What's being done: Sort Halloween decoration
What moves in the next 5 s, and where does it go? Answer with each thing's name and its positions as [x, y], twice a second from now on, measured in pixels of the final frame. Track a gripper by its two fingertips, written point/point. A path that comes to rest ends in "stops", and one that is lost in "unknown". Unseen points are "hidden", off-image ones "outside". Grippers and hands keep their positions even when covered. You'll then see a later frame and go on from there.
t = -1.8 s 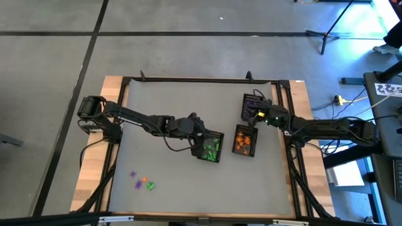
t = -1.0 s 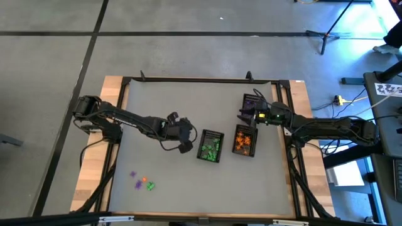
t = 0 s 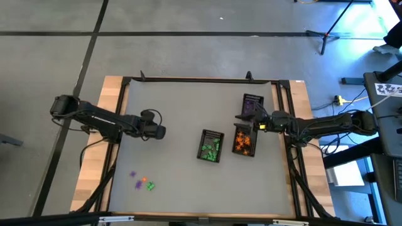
robot's left gripper: [153, 124]/[156, 126] [145, 125]/[148, 126] [144, 126]/[147, 127] [146, 127]/[146, 127] [152, 125]/[152, 125] [151, 127]/[152, 127] [153, 128]/[157, 130] [152, 129]/[156, 131] [155, 129]/[155, 129] [167, 123]/[167, 123] [203, 129]/[203, 129]

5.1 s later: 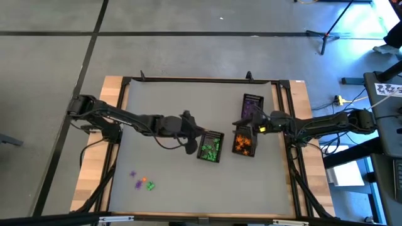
robot's left gripper: [207, 131]/[207, 131] [216, 139]/[216, 139] [216, 139]/[216, 139] [216, 140]/[216, 140] [215, 143]/[215, 143] [215, 142]/[215, 144] [208, 136]/[209, 141] [204, 135]/[205, 139] [202, 135]/[203, 139] [174, 129]/[176, 133] [158, 129]/[162, 131]
robot's right gripper: [233, 131]/[232, 124] [231, 137]/[230, 130] [220, 142]/[218, 135] [216, 146]/[214, 139] [216, 145]/[215, 143] [215, 144]/[215, 144] [222, 141]/[222, 141] [239, 140]/[239, 139] [238, 138]/[239, 134] [234, 137]/[235, 131] [234, 137]/[235, 131]

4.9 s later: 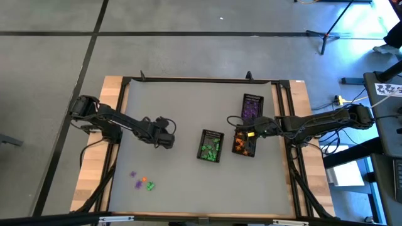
robot's left gripper: [160, 128]/[163, 131] [157, 125]/[161, 127] [149, 128]/[153, 130] [146, 127]/[149, 128] [148, 127]/[149, 127] [180, 125]/[180, 125] [191, 136]/[191, 136] [203, 142]/[203, 142] [212, 143]/[212, 143] stops
robot's right gripper: [234, 137]/[235, 131] [234, 137]/[235, 131] [233, 136]/[234, 131] [233, 134]/[234, 129] [233, 134]/[234, 129] [229, 135]/[229, 130] [218, 140]/[218, 134] [212, 144]/[211, 139] [211, 147]/[210, 141] stops

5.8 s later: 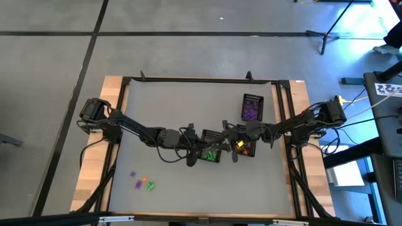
black basket of green decorations: [210, 146] [210, 146] [210, 146] [210, 146] [210, 146] [210, 146] [210, 146] [210, 146] [207, 145] [204, 143] [203, 142]
robot's left gripper: [211, 145]/[211, 145] [211, 145]/[211, 145] [210, 144]/[210, 148] [209, 144]/[209, 149] [208, 144]/[208, 148] [207, 143]/[208, 147] [206, 143]/[206, 148] [208, 149]/[208, 153] [206, 150]/[206, 154] [204, 148]/[204, 148] [209, 143]/[209, 143]
robot's right gripper: [211, 148]/[210, 144] [210, 146]/[210, 146] [210, 144]/[210, 144] [211, 138]/[211, 138] [219, 133]/[219, 133] stops

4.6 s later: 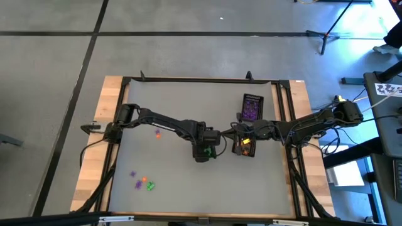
robot's left gripper: [205, 145]/[205, 145] [210, 142]/[210, 142] [220, 152]/[220, 152] [218, 153]/[218, 153] [220, 158]/[220, 159] [221, 157]/[221, 157] [222, 153]/[222, 153] [223, 150]/[223, 150] [223, 146]/[223, 146] stops
robot's right gripper: [220, 134]/[220, 134] [220, 133]/[220, 133] [221, 136]/[221, 136] [223, 142]/[223, 142] [219, 157]/[218, 153] [220, 158]/[215, 149] [218, 156]/[216, 151] [217, 153]/[217, 153] [216, 141]/[216, 141] [219, 129]/[219, 129] [247, 104]/[247, 104]

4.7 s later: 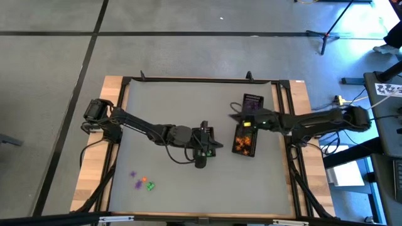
orange toy spider: hidden hidden hidden hidden hidden hidden hidden hidden [170, 136] [192, 138] [202, 140]
small purple toy spider: [133, 174] [133, 174] [133, 174] [133, 174] [133, 174] [133, 174] [137, 174] [139, 174] stops
large purple toy spider: [138, 185] [138, 185] [138, 185] [138, 185] [138, 185] [138, 185] [142, 185] [145, 185] stops
green toy decoration: [150, 186] [150, 186] [150, 186] [150, 186] [150, 186] [150, 186] [154, 186] [156, 186] stops
robot's left gripper: [223, 146]/[223, 146] [223, 146]/[223, 146] [223, 146]/[223, 146] [204, 136]/[204, 136] [167, 133]/[167, 133] [157, 136]/[160, 140] [157, 136]/[161, 140] [164, 141]/[165, 141] [170, 139]/[170, 139] [191, 141]/[191, 141] [207, 141]/[207, 142]
robot's right gripper: [229, 117]/[229, 117] [254, 102]/[254, 102] [250, 109]/[255, 105] [246, 114]/[249, 109] [242, 118]/[243, 112] [241, 122]/[241, 115] [241, 122]/[241, 115] [241, 122]/[241, 115] [241, 122]/[241, 115] [241, 127]/[241, 120] [234, 133]/[232, 126]

